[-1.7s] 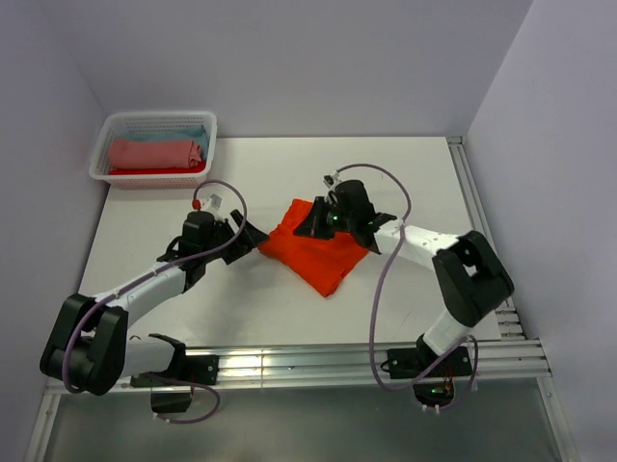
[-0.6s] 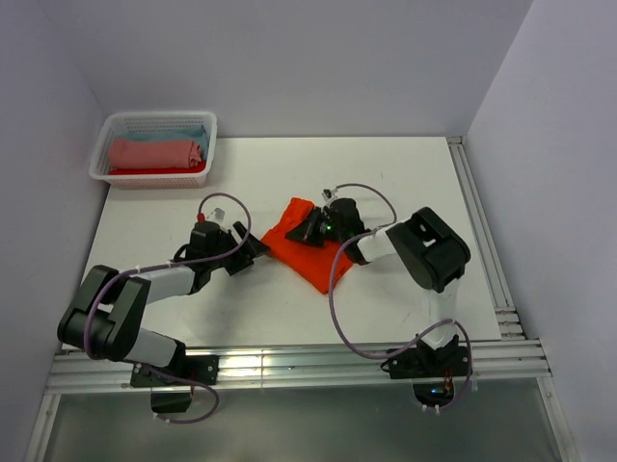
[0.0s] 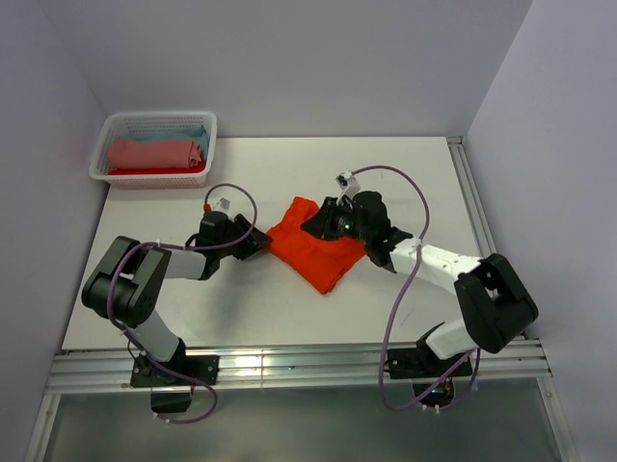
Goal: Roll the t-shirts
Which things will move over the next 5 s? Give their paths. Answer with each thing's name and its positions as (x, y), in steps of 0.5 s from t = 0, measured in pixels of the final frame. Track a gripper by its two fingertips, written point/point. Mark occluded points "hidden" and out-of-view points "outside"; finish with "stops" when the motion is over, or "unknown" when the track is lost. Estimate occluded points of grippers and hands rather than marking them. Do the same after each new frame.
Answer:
robot's left gripper: (263, 245)/(271, 238) (267, 231)/(267, 231) (270, 229)/(270, 229) (269, 231)/(269, 231) (263, 231)/(269, 226) (242, 217)/(256, 207) (246, 238)/(263, 226) (258, 238)/(275, 226) (270, 234)/(285, 223) (276, 228)/(290, 218) (277, 227)/(285, 222)
robot's right gripper: (300, 226)/(303, 226) (289, 264)/(310, 251) (282, 264)/(304, 246) (289, 261)/(306, 245) (292, 255)/(293, 254) (291, 248)/(292, 247) (295, 254)/(296, 254) stops

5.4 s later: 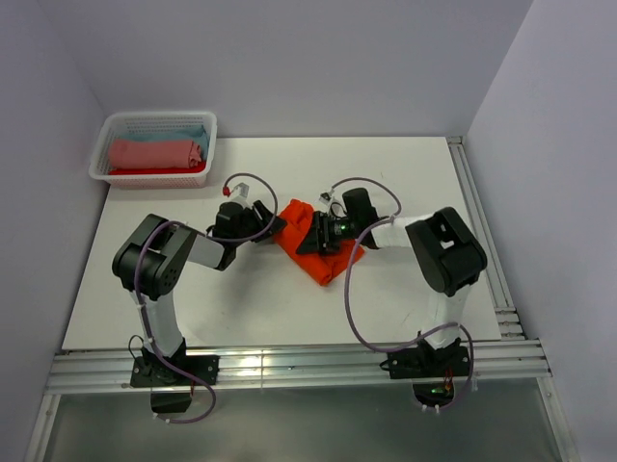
orange t-shirt: (317, 243) (318, 244) (319, 245) (319, 247) (318, 249) (317, 252) (311, 252) stops
robot's left gripper: (276, 226)/(285, 222) (278, 225)/(289, 221) (279, 226)/(291, 222) (281, 222)/(292, 219) (286, 220)/(289, 219) (286, 230)/(289, 229) (283, 230)/(286, 229) (277, 234)/(289, 228) (258, 224)/(280, 213) (258, 239)/(276, 228) (263, 229)/(279, 219)
robot's right gripper: (296, 252)/(305, 254) (314, 264)/(316, 264) (316, 268)/(324, 268) (305, 260)/(324, 253) (291, 266)/(311, 252) (290, 266)/(308, 250) (295, 263)/(308, 249) (298, 259)/(299, 257) (299, 255)/(302, 253) (295, 254)/(297, 254) (292, 257)/(294, 257)

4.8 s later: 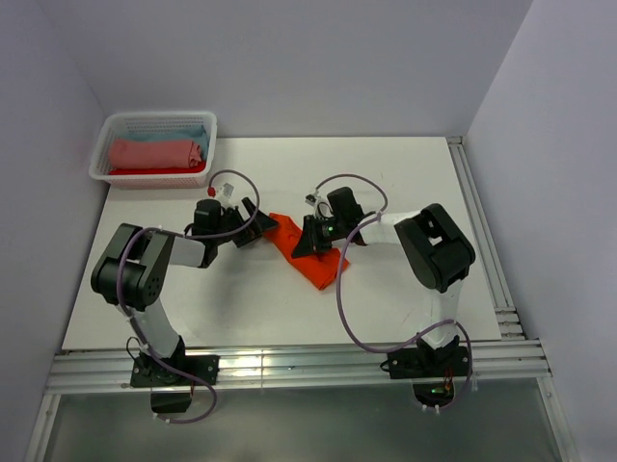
orange t-shirt: (308, 251) (306, 252) (304, 253) (303, 253) (301, 253) (299, 253) stops
robot's left gripper: (261, 234)/(278, 223) (269, 226)/(275, 223) (272, 226)/(272, 226) (271, 227)/(271, 227) (271, 227)/(271, 227) (271, 226)/(271, 226) (269, 226)/(269, 226) (267, 227)/(267, 227) (264, 231)/(264, 231) stops
robot's right gripper: (293, 256)/(295, 256) (292, 258)/(294, 258) (288, 259)/(298, 258) (303, 251)/(319, 247) (313, 271)/(330, 266) (314, 277)/(319, 275) (319, 268)/(320, 268) (322, 265)/(334, 268) (330, 269)/(351, 270) (324, 259)/(344, 264) (320, 266)/(336, 266)

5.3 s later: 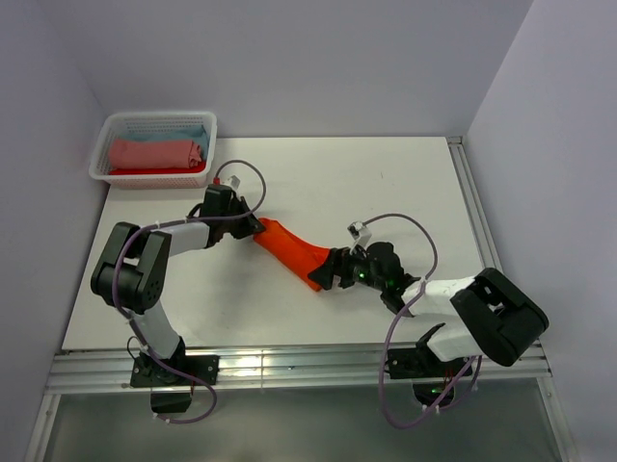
orange t-shirt: (294, 253) (294, 254) (293, 255) (289, 258) (285, 261) (280, 265) (278, 264) (276, 263) (274, 264) (272, 265) (269, 267)
robot's left gripper: (264, 228)/(264, 228) (265, 232)/(265, 232) (265, 232)/(265, 232) (254, 237)/(254, 237) (243, 198)/(243, 198) (237, 249)/(237, 249) (237, 238)/(237, 238) (243, 234)/(243, 234) (244, 232)/(244, 232) (243, 232)/(253, 226) (238, 232)/(254, 223)
robot's right gripper: (309, 274)/(328, 268) (313, 279)/(333, 274) (312, 276)/(327, 273) (313, 257)/(313, 257) (299, 221)/(301, 221) (317, 274)/(319, 274) (309, 297)/(332, 292) (280, 256)/(305, 244) (267, 267)/(285, 257) (265, 270)/(265, 270) (267, 266)/(267, 266)

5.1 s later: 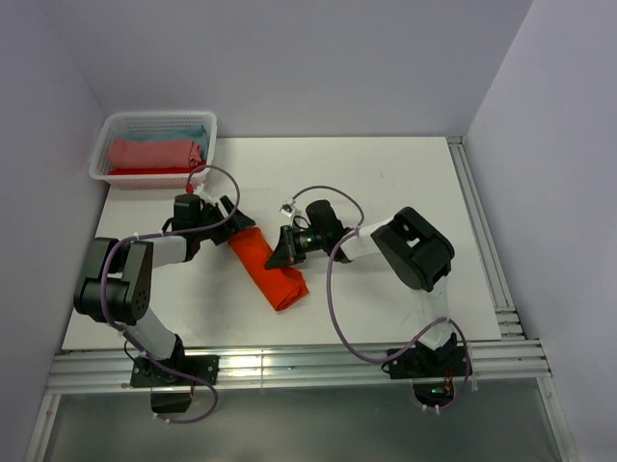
orange t-shirt: (268, 268) (272, 266) (276, 260) (278, 255) (279, 259) (278, 259) (277, 261) (276, 261) (275, 260) (261, 228) (230, 181)
robot's left gripper: (239, 232)/(254, 223) (240, 235)/(254, 226) (250, 232)/(250, 232) (244, 242)/(244, 242) (243, 242)/(243, 242) (243, 242)/(243, 242) (243, 242)/(243, 242) (243, 242)/(243, 242) (243, 243)/(243, 243) (237, 220)/(237, 220) (199, 155)/(199, 155)
robot's right gripper: (266, 267)/(266, 267) (271, 267)/(271, 267) (275, 260)/(275, 260) (277, 247)/(294, 247) (310, 242)/(330, 244) (308, 253)/(325, 257) (304, 262)/(319, 265) (298, 268)/(314, 268) (305, 268)/(306, 268) (290, 242)/(292, 242) (255, 176)/(257, 177)

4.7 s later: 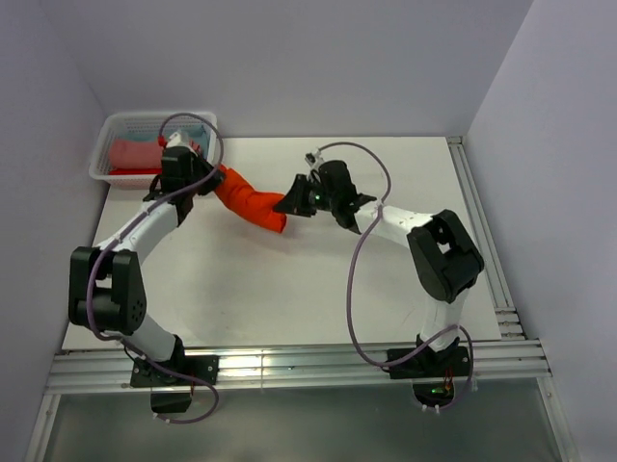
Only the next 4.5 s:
orange t-shirt: (250, 200) (212, 164) (209, 165) (244, 165) (299, 189) (310, 192) (279, 170) (270, 166) stops
white plastic basket: (154, 149) (154, 149) (154, 149) (192, 161) (246, 179) (269, 192) stops
rolled pink t-shirt: (154, 154) (154, 154) (154, 154) (189, 166) (242, 184) (267, 197) stops
rolled red t-shirt: (157, 169) (157, 169) (157, 169) (190, 183) (241, 202) (265, 217) stops
rolled blue t-shirt: (164, 141) (164, 141) (164, 141) (199, 152) (253, 170) (277, 183) stops
robot's left gripper: (223, 175)/(223, 175) (185, 154)/(185, 154) (194, 159)/(194, 159) (238, 174)/(238, 174) (291, 203)/(291, 203) (284, 187)/(284, 187) (245, 152)/(245, 152) (236, 152)/(236, 152) (240, 156)/(242, 155) (235, 157)/(249, 150)
robot's right gripper: (274, 210)/(277, 210) (236, 164)/(238, 165) (225, 168)/(227, 168) (254, 154)/(256, 154) (322, 181)/(324, 181) (329, 183)/(332, 184) (307, 164)/(309, 165) (297, 166)/(299, 167) (300, 173)/(302, 174) (301, 170)/(314, 174)

